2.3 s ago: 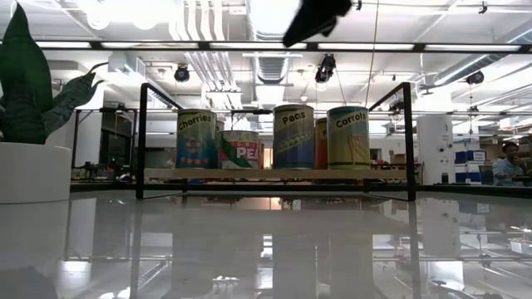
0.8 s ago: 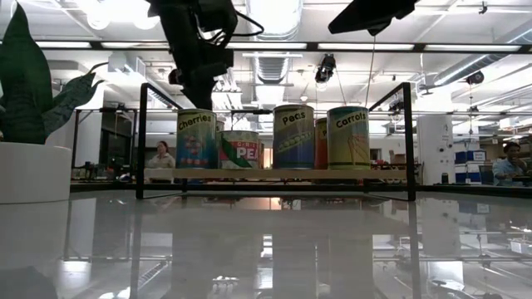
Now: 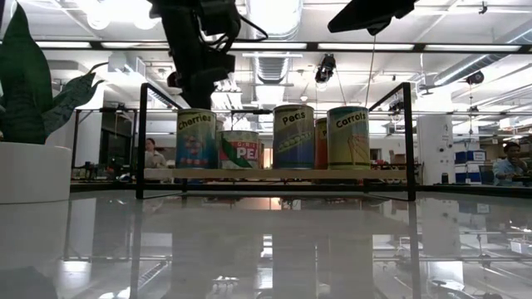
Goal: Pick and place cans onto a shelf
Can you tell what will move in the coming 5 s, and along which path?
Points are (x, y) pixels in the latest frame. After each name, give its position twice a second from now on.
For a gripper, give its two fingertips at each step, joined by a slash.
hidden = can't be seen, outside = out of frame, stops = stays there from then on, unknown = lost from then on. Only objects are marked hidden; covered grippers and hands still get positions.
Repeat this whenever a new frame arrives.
robot's left gripper: (207, 123)/(207, 123) (206, 123)/(206, 123) (203, 122)/(203, 122) (208, 98)/(208, 98) (214, 41)/(214, 41) (199, 51)/(199, 51) (196, 52)/(196, 52) (197, 50)/(197, 50) (180, 66)/(180, 66) (154, 97)/(154, 97) (154, 108)/(154, 108)
robot's right gripper: (331, 26)/(330, 27) (331, 26)/(330, 27) (331, 26)/(330, 27) (331, 26)/(330, 27) (340, 46)/(340, 46) (344, 40)/(344, 41) (415, 92)/(415, 92) (402, 98)/(403, 98) (406, 95)/(406, 95) (412, 92)/(412, 92) (412, 94)/(412, 94)

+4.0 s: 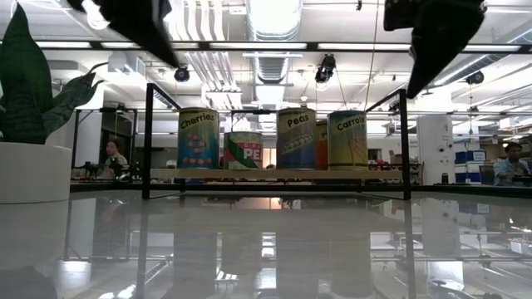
robot's left gripper: (180, 66)/(180, 66) (154, 97)/(154, 97) (154, 108)/(154, 108) (170, 30)/(170, 30) outside (113, 14)/(113, 14) (119, 40)/(119, 40) stops
robot's right gripper: (406, 95)/(406, 95) (412, 92)/(412, 92) (412, 94)/(412, 94) (382, 64)/(381, 65) (434, 10)/(433, 11) (444, 29)/(444, 29) (443, 61)/(443, 61) stops

